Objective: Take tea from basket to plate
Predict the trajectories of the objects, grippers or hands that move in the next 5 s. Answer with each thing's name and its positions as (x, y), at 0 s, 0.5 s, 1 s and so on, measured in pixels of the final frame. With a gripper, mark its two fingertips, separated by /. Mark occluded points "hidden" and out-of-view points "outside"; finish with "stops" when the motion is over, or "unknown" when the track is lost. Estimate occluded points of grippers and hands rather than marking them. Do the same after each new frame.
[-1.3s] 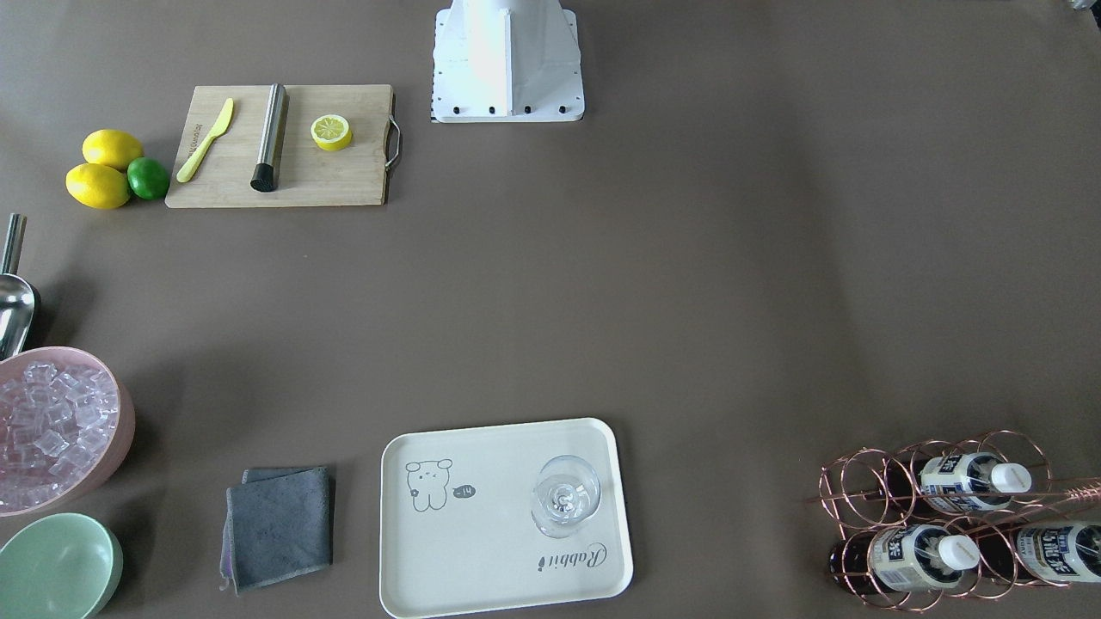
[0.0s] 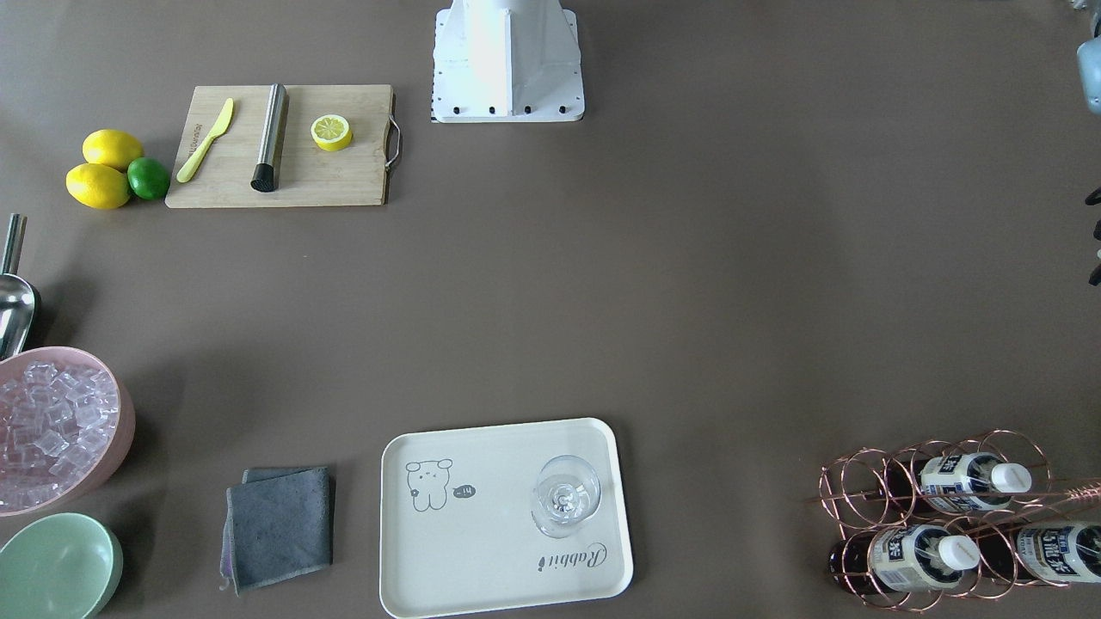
copper wire basket: (960, 521) (960, 521) (960, 521) (960, 521) (960, 521) (960, 521) (960, 520) (959, 515) (950, 453) (927, 390) (849, 319)
tea bottle with white cap: (901, 559) (901, 559) (901, 559) (901, 559) (901, 559) (902, 558) (903, 558) (903, 553) (902, 496) (884, 436) (799, 362)
tea bottle with white cap: (953, 483) (953, 483) (953, 483) (953, 483) (953, 483) (953, 482) (953, 481) (953, 475) (949, 410) (930, 344) (852, 278)
tea bottle with white cap: (1051, 554) (1051, 554) (1051, 554) (1051, 554) (1051, 554) (1051, 553) (1051, 551) (1051, 546) (1049, 480) (1030, 415) (940, 347)
robot's left gripper: outside outside/(1079, 334) outside/(1088, 370) outside outside outside/(1092, 443) outside/(1084, 450) outside outside outside outside

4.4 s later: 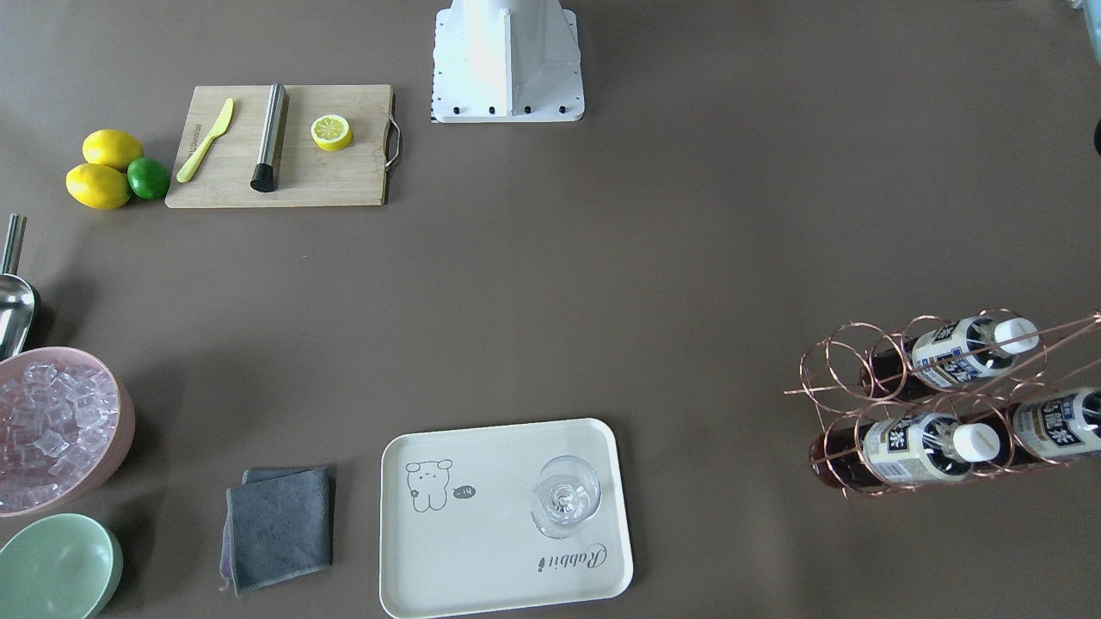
copper wire basket: (943, 404) (865, 333) (787, 262) (708, 213) (628, 209) (548, 204) (521, 202) stops
tea bottle with white cap: (901, 451) (816, 377) (731, 303) (647, 251) (566, 242) (485, 232) (457, 228) stops
tea bottle with white cap: (946, 358) (867, 291) (789, 225) (709, 179) (628, 176) (547, 173) (520, 171) stops
tea bottle with white cap: (1048, 428) (958, 360) (868, 293) (781, 245) (698, 236) (614, 227) (587, 224) stops
robot's left gripper: outside outside (1011, 150)/(993, 136) (744, 147)/(736, 132) (580, 141)/(577, 127) (534, 133)/(533, 120) (517, 128)/(516, 115) (517, 124)/(516, 111) (522, 126)/(521, 112) stops
robot's right gripper: outside outside outside outside outside outside (10, 229)/outside (170, 251)/(111, 237) (315, 252)/(256, 228) (416, 238)/(355, 209) (465, 212)/(405, 185)

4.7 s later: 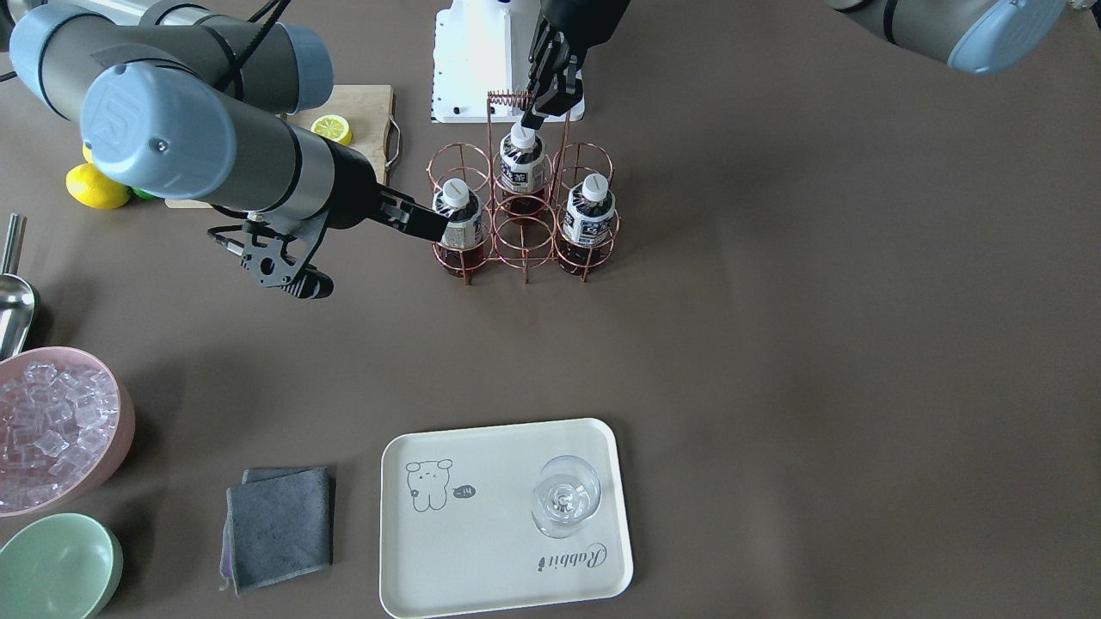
copper wire basket: (523, 201) (523, 201) (523, 201) (524, 201) (524, 201) (525, 200) (526, 199) (531, 198) (601, 204) (670, 210) (775, 244)
tea bottle with white cap: (459, 225) (459, 225) (459, 225) (460, 225) (461, 224) (449, 234) (433, 249) (418, 268) (415, 339) (413, 410) (414, 461)
tea bottle with white cap: (523, 168) (523, 168) (523, 168) (523, 168) (523, 168) (524, 168) (525, 168) (531, 169) (599, 172) (668, 175) (774, 206)
tea bottle with white cap: (587, 220) (587, 220) (587, 220) (587, 220) (588, 220) (590, 221) (592, 221) (599, 222) (675, 227) (751, 231) (859, 263)
robot's left gripper: (528, 131)/(527, 118) (528, 130)/(527, 116) (527, 128)/(526, 115) (527, 128)/(526, 115) (531, 130)/(529, 116) (536, 132)/(534, 119) (543, 123)/(542, 110) (550, 111)/(548, 98) (587, 101)/(584, 88) (697, 96)/(690, 82) (900, 131)/(885, 118)
robot's right gripper: (439, 227)/(378, 198) (472, 209)/(411, 183) (480, 200)/(426, 180) (473, 200)/(437, 186) (471, 198)/(446, 189) (452, 190)/(428, 181) (425, 187)/(401, 177) (403, 221)/(378, 211) (387, 333)/(360, 323) (404, 392)/(375, 385) (407, 431)/(377, 427)

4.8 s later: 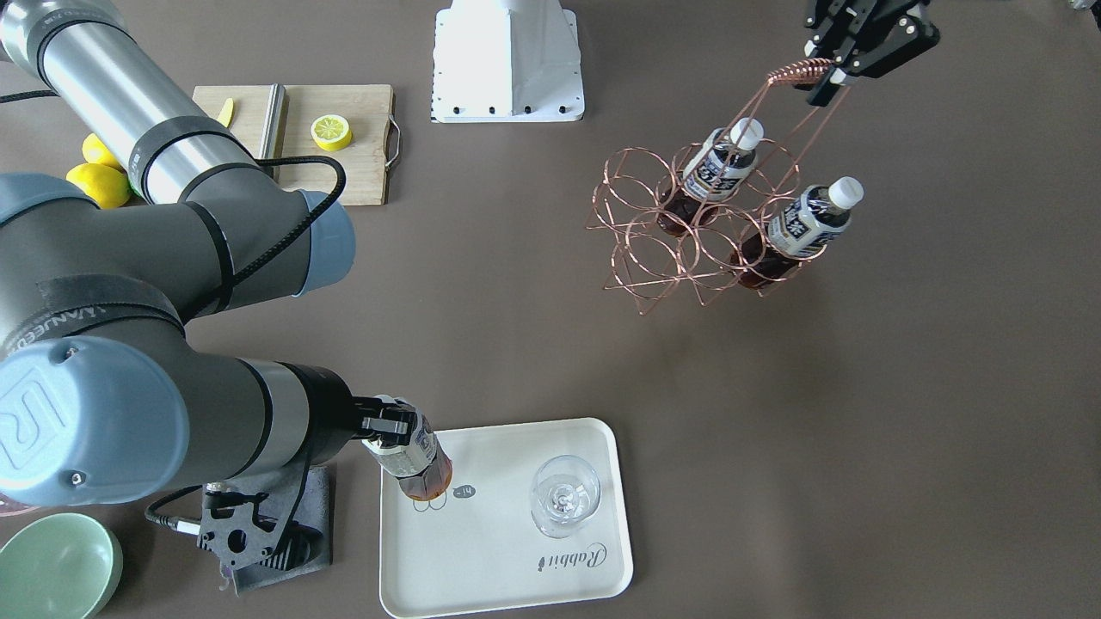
copper wire basket: (712, 213) (869, 291) (1006, 368) (1019, 437) (994, 507) (990, 512) (985, 517) (986, 530) (990, 532) (996, 525) (996, 524)
tea bottle with white cap: (411, 452) (418, 475) (425, 496) (429, 498) (430, 504) stops
tea bottle with white cap: (709, 177) (871, 249) (1015, 321) (1038, 393) (1017, 463) (1005, 471) (993, 479) (998, 490) (1001, 487) (1001, 470) (1001, 469)
tea bottle with white cap: (796, 234) (952, 307) (1088, 380) (1096, 459) (1084, 543) (1073, 550) (1063, 556) (1068, 568) (1073, 565) (1075, 548) (1075, 547)
robot's left gripper: (813, 109)/(802, 96) (1052, 191)/(1030, 177) outside outside outside outside outside outside outside outside outside
robot's right gripper: (404, 416)/(374, 410) (411, 445)/(379, 444) (421, 452)/(389, 456) (426, 454)/(394, 459) (424, 455)/(386, 462) (439, 452)/(367, 467) (376, 401)/(300, 416) (243, 300)/(162, 306) (53, 243)/outside outside outside

